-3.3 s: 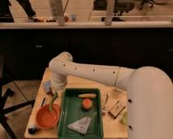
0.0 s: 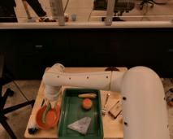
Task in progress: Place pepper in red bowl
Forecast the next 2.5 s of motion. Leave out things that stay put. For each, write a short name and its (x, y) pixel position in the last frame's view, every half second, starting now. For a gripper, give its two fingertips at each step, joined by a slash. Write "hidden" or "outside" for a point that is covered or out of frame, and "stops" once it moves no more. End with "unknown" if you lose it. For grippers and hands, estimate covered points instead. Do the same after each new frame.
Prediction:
green pepper: (45, 113) (44, 113) (44, 115) (44, 116) stops
robot's right gripper: (51, 108)/(45, 104) (52, 109)/(43, 104) (46, 108)/(45, 108) (46, 110)/(44, 110) (51, 114)/(40, 109) (53, 115)/(35, 107)

